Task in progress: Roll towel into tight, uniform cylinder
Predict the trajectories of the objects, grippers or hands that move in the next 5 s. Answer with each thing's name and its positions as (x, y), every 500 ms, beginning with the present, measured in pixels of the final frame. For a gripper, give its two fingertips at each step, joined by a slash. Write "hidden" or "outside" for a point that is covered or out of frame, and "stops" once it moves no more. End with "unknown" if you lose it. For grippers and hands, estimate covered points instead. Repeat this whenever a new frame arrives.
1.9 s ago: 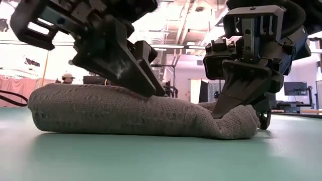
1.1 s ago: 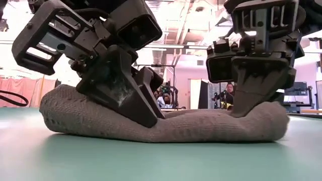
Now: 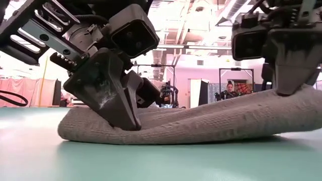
gray rolled towel: (195, 122) (198, 124) (185, 124) (183, 124) (183, 124) (171, 121) (180, 118) (190, 115) (199, 113) (200, 113) (202, 119)
robot's left gripper: (107, 148)/(107, 148) (113, 146)/(113, 146) (109, 127)/(109, 127) (132, 84)/(132, 84) (145, 99)/(145, 99) (152, 94)/(152, 94) (158, 66)/(158, 66) (170, 56)/(168, 55) (196, 69)/(183, 59) (239, 75)/(234, 72) (226, 112)/(226, 112)
robot's right gripper: (297, 102)/(294, 109) (298, 106)/(292, 114) (298, 98)/(282, 112) (298, 55)/(267, 63) (306, 97)/(264, 89) (267, 149)/(250, 138) outside (309, 125)/(307, 128) (280, 124)/(279, 127) (278, 125)/(278, 128) (275, 121)/(276, 127)

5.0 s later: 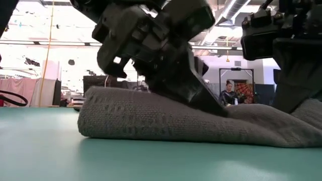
gray rolled towel: (202, 119) (202, 119) (202, 117) (200, 117) (198, 119) (204, 119) (209, 120) (210, 120) (210, 120) (209, 120) (204, 119)
robot's left gripper: (226, 112)/(226, 112) (223, 115)/(223, 115) (221, 115)/(221, 115) (213, 108)/(213, 108) (212, 120)/(212, 120) (175, 82)/(175, 82) (129, 77)/(129, 77) (136, 72)/(120, 70) (140, 48)/(120, 45) (113, 5)/outside (143, 98)/(126, 112)
robot's right gripper: (275, 121)/(276, 127) (271, 119)/(272, 126) (261, 83)/(264, 95) (282, 72)/(260, 79) (258, 135)/(249, 132) (271, 141)/(267, 143) (277, 140)/(274, 145) (263, 135)/(262, 139) (260, 134)/(259, 138) (253, 132)/(254, 135) (245, 130)/(247, 134)

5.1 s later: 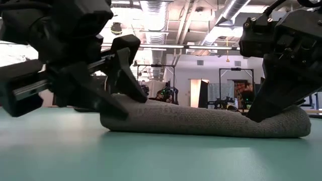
gray rolled towel: (203, 119) (206, 123) (204, 122) (202, 121) (199, 120) (197, 122) (195, 124) (192, 126) (201, 126) (206, 122) (209, 122)
robot's left gripper: (145, 99)/(128, 113) (136, 122)/(121, 135) (121, 152)/(118, 152) (88, 134)/(83, 131) (95, 113)/(92, 108) (94, 115)/(90, 110) (93, 116)/(89, 111) (93, 116)/(89, 111) (94, 117)/(90, 112) (92, 122)/(89, 118) (88, 104)/(87, 100)
robot's right gripper: (245, 130)/(247, 134) (244, 130)/(246, 133) (257, 133)/(257, 139) (294, 82)/(283, 100) (266, 48)/(247, 66) (301, 85)/(265, 100) (265, 61)/(239, 80) (281, 157)/(252, 150) outside outside outside

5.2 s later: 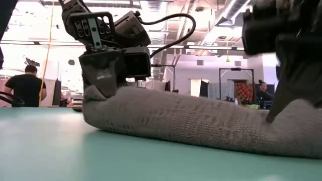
gray rolled towel: (210, 124) (211, 122) (211, 120) (215, 121) (220, 123) (221, 117) (217, 111) (210, 112) (203, 110) (198, 110) (198, 111)
robot's left gripper: (97, 114)/(96, 109) (116, 96)/(113, 86) (135, 48)/(119, 41) (177, 101)/(173, 100) (173, 112)/(173, 112) (170, 131)/(170, 131) (162, 133)/(162, 133) (158, 133)/(158, 133) (160, 129)/(160, 129) stops
robot's right gripper: (310, 143)/(310, 145) (301, 170)/(302, 172) (286, 164)/(287, 165) (284, 163)/(285, 165) (267, 144)/(271, 157) (250, 76)/(254, 91) (216, 122)/(222, 123) (198, 126)/(204, 126) (213, 96)/(217, 98) (215, 109)/(218, 111) (212, 98)/(216, 101)

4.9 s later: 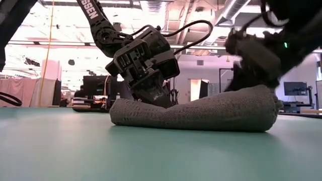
gray rolled towel: (198, 111) (198, 112) (197, 113) (197, 113) (196, 114) (194, 115) (192, 117) (198, 116) (212, 113) (220, 111) (223, 111)
robot's left gripper: (161, 128)/(161, 128) (161, 128)/(161, 128) (159, 128)/(159, 128) (157, 128)/(157, 128) (157, 128)/(157, 128) (156, 128)/(156, 128) (154, 127)/(154, 126) (150, 90)/(146, 84) (138, 55)/(130, 49) (148, 85)/(133, 85) (167, 88)/(146, 95)
robot's right gripper: (213, 110)/(217, 112) (219, 127)/(223, 127) (225, 107)/(228, 109) (241, 68)/(235, 73) (235, 70)/(227, 75) (231, 103)/(222, 98) (244, 136)/(235, 124) (248, 131)/(246, 129) (253, 124)/(253, 126) (254, 103)/(254, 106) (260, 106)/(260, 110)

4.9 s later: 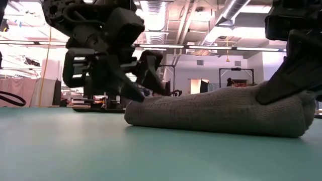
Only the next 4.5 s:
gray rolled towel: (222, 111) (224, 111) (229, 114) (219, 113) (206, 113) (205, 113) (207, 113) stops
robot's left gripper: (164, 92)/(145, 98) (161, 101)/(143, 113) (153, 132)/(140, 141) (132, 130)/(130, 130) (130, 112)/(128, 109) (125, 107)/(119, 101) (130, 88)/(122, 80) (142, 75)/(130, 67) (165, 78)/(155, 78) (176, 98)/(168, 100)
robot's right gripper: (259, 105)/(259, 108) (261, 106)/(262, 110) (271, 115)/(272, 118) (278, 122)/(280, 125) (252, 126)/(256, 130) (244, 129)/(252, 135) (246, 132)/(258, 139) (244, 131)/(256, 137) stops

